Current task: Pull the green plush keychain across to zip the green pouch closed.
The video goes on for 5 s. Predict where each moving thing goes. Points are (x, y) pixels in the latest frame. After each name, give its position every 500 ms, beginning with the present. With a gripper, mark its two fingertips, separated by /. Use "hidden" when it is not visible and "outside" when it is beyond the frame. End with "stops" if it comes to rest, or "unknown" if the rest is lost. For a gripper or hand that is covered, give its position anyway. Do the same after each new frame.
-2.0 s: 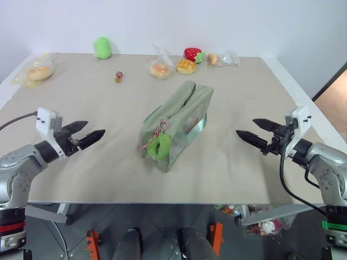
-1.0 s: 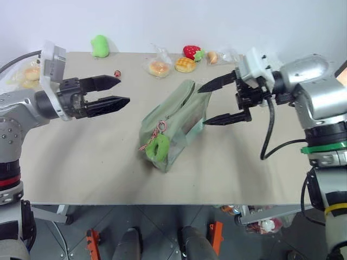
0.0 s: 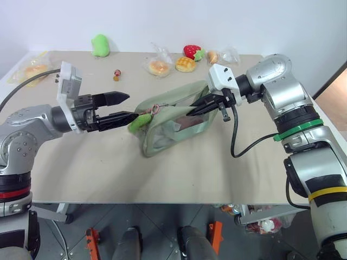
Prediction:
green zippered pouch: (176, 118) (175, 118) (189, 110) (176, 112) (173, 107) (172, 109) stops
green plush keychain: (141, 121) (147, 126) (145, 99) (131, 104) (127, 92) (124, 95) (125, 95) (124, 95) (124, 94) (124, 92) (125, 88)
left gripper: (130, 96)/(139, 114) (126, 89)/(136, 105) (124, 88)/(136, 103) (124, 90)/(135, 105) (124, 93)/(136, 107) (114, 94)/(126, 107) (130, 97)/(138, 116) (132, 99)/(140, 118) (123, 95)/(131, 109) (116, 92)/(127, 103) (114, 93)/(127, 101)
right gripper: (190, 106)/(186, 115) (192, 107)/(188, 116) (196, 90)/(190, 101) (177, 95)/(172, 105) (173, 93)/(168, 102) (172, 89)/(167, 101) (213, 87)/(209, 100) (219, 100)/(213, 110) (211, 99)/(206, 105) stops

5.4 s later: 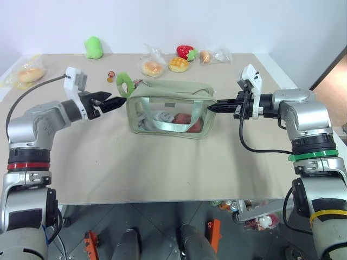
left gripper: (112, 94)/(127, 99) (114, 88)/(125, 91) (119, 86)/(124, 88) (120, 85)/(123, 86) (119, 76)/(121, 77) (139, 40)/(142, 41) (144, 23)/(147, 24) (120, 75)/(123, 76) (127, 82)/(129, 84) (128, 92)/(131, 94) (127, 89)/(129, 91)

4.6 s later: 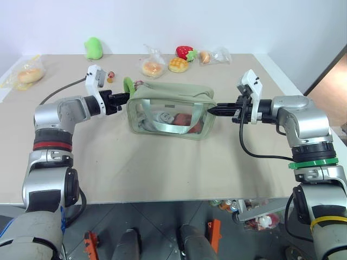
green plush keychain: (130, 88) (128, 84) (144, 66) (172, 81) (172, 82) (172, 83) (173, 83) (173, 83) (174, 83) (175, 83) (179, 88)
left gripper: (128, 94)/(131, 96) (127, 87)/(129, 89) (136, 58)/(138, 61) (167, 66)/(172, 73) (150, 81)/(156, 90) (132, 97)/(140, 107) (125, 92)/(134, 100) (122, 91)/(131, 98) (127, 103)/(135, 108) (130, 105)/(134, 107) (133, 111)/(137, 114)
right gripper: (213, 105)/(207, 111) (213, 105)/(207, 111) (211, 105)/(206, 110) (211, 105)/(205, 110) (210, 105)/(205, 110) (210, 105)/(205, 110) (210, 105)/(204, 111) (210, 105)/(204, 111) (210, 105)/(205, 111) (212, 105)/(207, 111) (219, 73)/(214, 86)

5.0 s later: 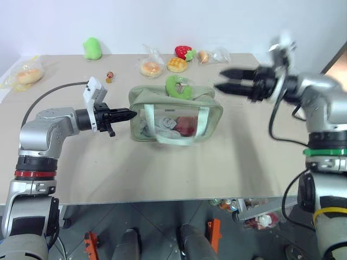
green plush keychain: (179, 88) (179, 88) (179, 89) (178, 89) (179, 89) (194, 87) (228, 80) (244, 86) (228, 114) (242, 86) (242, 107)
right gripper: (219, 73)/(214, 86) (199, 66)/(194, 79) (185, 72)/(179, 84) (181, 75)/(175, 87) (180, 78)/(177, 84) (198, 76)/(195, 80) (239, 67)/(235, 72) (254, 74)/(251, 80) (233, 108)/(232, 113) (250, 74)/(248, 79) (248, 100)/(247, 104)

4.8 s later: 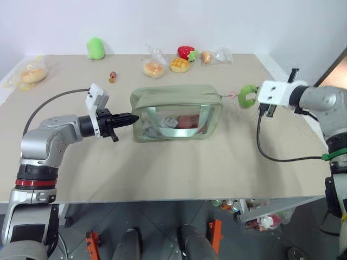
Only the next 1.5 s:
green plush keychain: (247, 97) (234, 121) (219, 133) (221, 128)
right gripper: (256, 88)/(255, 93) (236, 117)/(235, 120) (221, 129)/(221, 133) (235, 120)/(228, 130)

